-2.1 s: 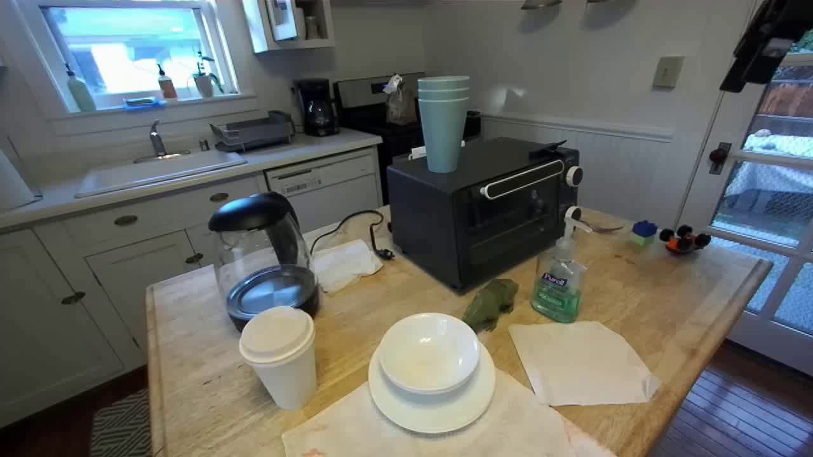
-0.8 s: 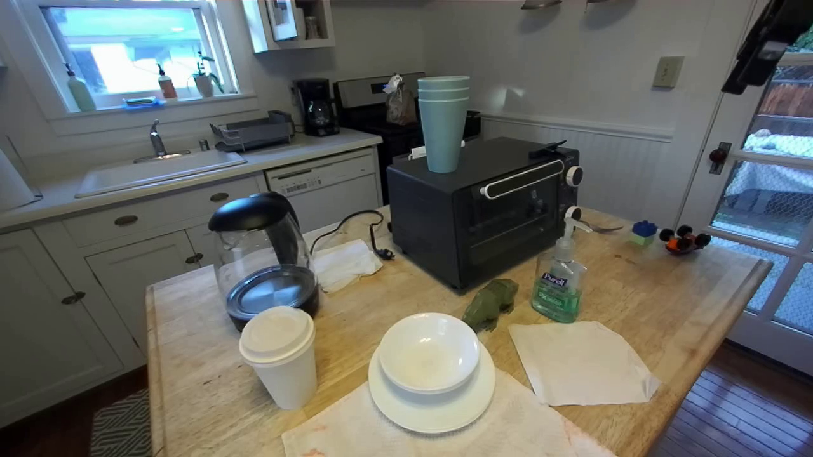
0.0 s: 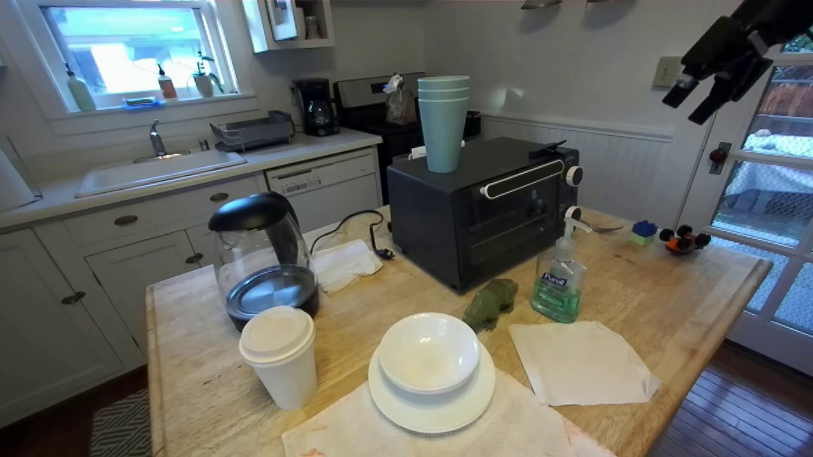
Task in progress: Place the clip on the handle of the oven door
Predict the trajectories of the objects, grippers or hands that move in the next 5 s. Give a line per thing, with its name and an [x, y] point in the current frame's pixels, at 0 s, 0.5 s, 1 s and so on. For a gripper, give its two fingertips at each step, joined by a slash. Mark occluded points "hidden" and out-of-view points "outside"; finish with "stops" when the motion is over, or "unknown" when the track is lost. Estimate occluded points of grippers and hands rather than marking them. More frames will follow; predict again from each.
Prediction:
gripper: [695, 123]/[670, 108] [671, 149]/[635, 126] [665, 146]/[628, 117] [665, 146]/[628, 116] [638, 152]/[610, 111] [636, 162]/[611, 120] [635, 162]/[610, 120] [633, 170]/[608, 128] [618, 169]/[595, 129] [601, 165]/[582, 124] [587, 171]/[569, 131]

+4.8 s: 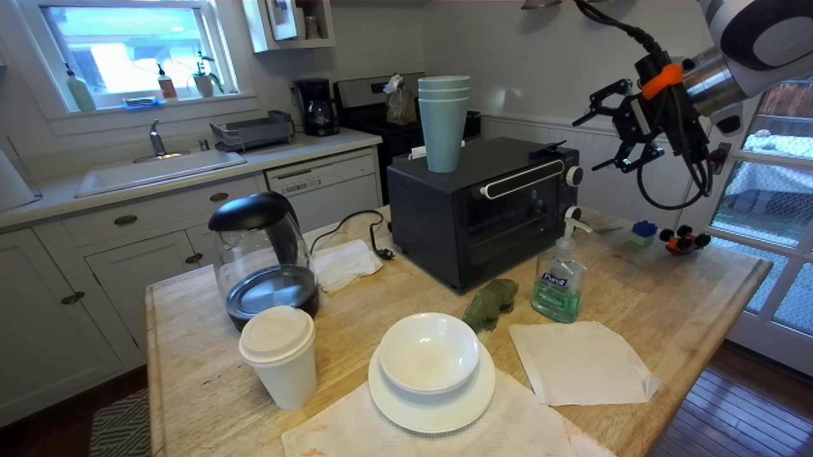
gripper: [593, 169]/[575, 129] [578, 171]/[562, 134] [571, 169]/[556, 134] [566, 169]/[553, 138] [563, 167]/[552, 140] [562, 166]/[552, 142] [561, 167]/[552, 144] [559, 165]/[552, 145] [558, 165]/[550, 147] [553, 157]/[549, 144] [550, 147]/[547, 141]

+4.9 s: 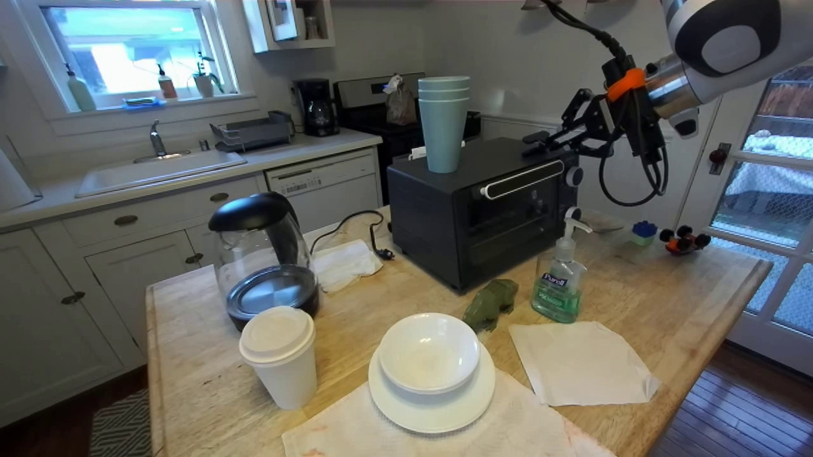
black clip: [541, 142] [540, 136] [539, 129] [548, 126] [559, 129] [557, 150] [554, 144] [555, 145] [557, 147] [556, 151] [554, 155]
gripper: [551, 151]/[548, 143] [548, 143]/[547, 138] [549, 133]/[547, 129] [556, 124]/[555, 119] [573, 130]/[571, 125] [572, 150]/[570, 146] [569, 143]/[566, 138] [570, 132]/[567, 127] [573, 140]/[571, 136] [574, 144]/[571, 139] [571, 150]/[567, 145]

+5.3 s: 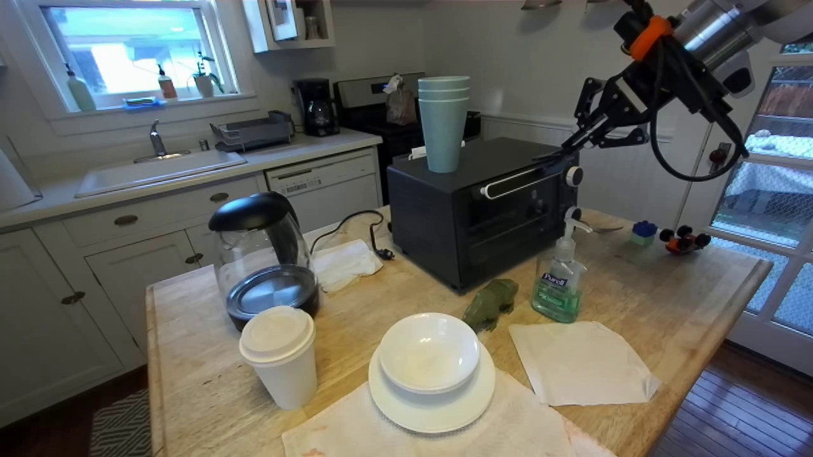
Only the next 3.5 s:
gripper: [568, 154]/[565, 150] [569, 160]/[565, 155] [568, 161]/[564, 156] [564, 160]/[560, 156] [563, 159]/[559, 155] [571, 167]/[551, 148] [589, 161]/[552, 128] [615, 151]/[570, 124]

